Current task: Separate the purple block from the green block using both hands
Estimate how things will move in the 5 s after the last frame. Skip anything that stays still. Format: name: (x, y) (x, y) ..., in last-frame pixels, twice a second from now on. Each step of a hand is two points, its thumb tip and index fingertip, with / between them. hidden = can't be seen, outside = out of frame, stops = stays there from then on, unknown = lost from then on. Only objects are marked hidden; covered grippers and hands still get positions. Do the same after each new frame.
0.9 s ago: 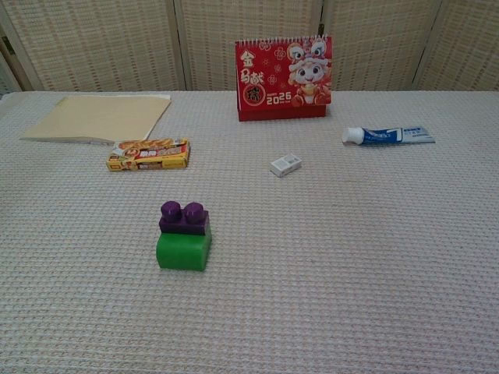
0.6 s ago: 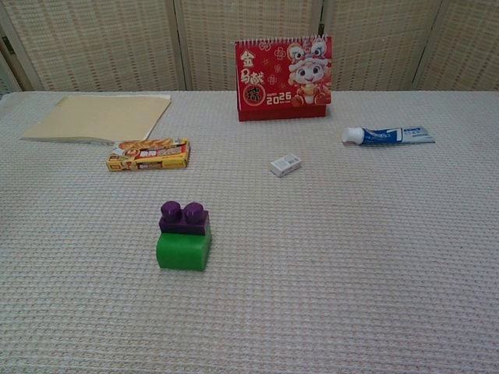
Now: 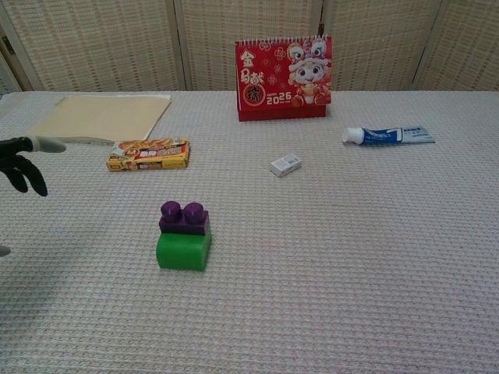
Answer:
purple block: (185, 219) (185, 219) (185, 219) (186, 219) (186, 220) (186, 220) (197, 224) (189, 165) (208, 147) (221, 138) (231, 141)
green block: (185, 245) (185, 245) (185, 245) (186, 246) (186, 246) (185, 246) (200, 252) (197, 195) (217, 178) (230, 169) (240, 172)
left robot hand: (9, 251)/(66, 148) (121, 221)/(145, 172) (157, 220)/(175, 189) (165, 228)/(185, 196) (176, 236)/(196, 203) (179, 233)/(190, 209) (190, 239)/(201, 212) (184, 184)/(193, 150) (203, 166)/(211, 130) (218, 157)/(223, 122) (228, 161)/(232, 125)
right robot hand: outside outside outside outside outside outside outside (479, 227)/(448, 140) (357, 221)/(342, 144) (306, 219)/(302, 153) (274, 206)/(278, 145)

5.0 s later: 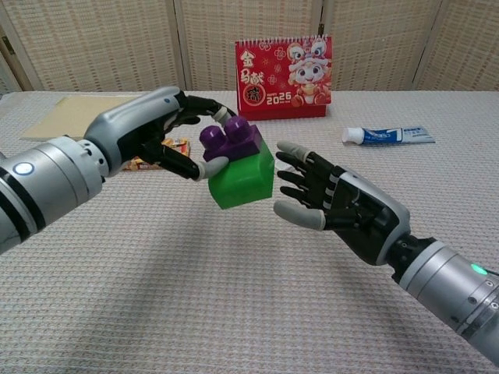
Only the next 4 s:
purple block: (231, 141) (240, 149) (245, 149) (242, 111) (187, 137) (156, 168) (157, 207) (162, 228) (163, 224)
green block: (240, 172) (250, 181) (256, 182) (269, 190) (320, 181) (361, 186) (368, 193) (350, 183) (345, 178)
left robot hand: (228, 161)/(232, 125) (237, 168)/(242, 132) (242, 169)/(248, 132) (239, 132)/(242, 95) (183, 153)/(190, 123) (151, 181)/(161, 156) (152, 206)/(166, 165) (123, 202)/(152, 131) (72, 189)/(112, 109)
right robot hand: (274, 206)/(278, 145) (259, 206)/(272, 157) (262, 205)/(278, 157) (275, 216)/(287, 164) (330, 208)/(323, 154) (373, 212)/(353, 160) (396, 226)/(368, 164) (439, 208)/(400, 118) (490, 175)/(450, 74)

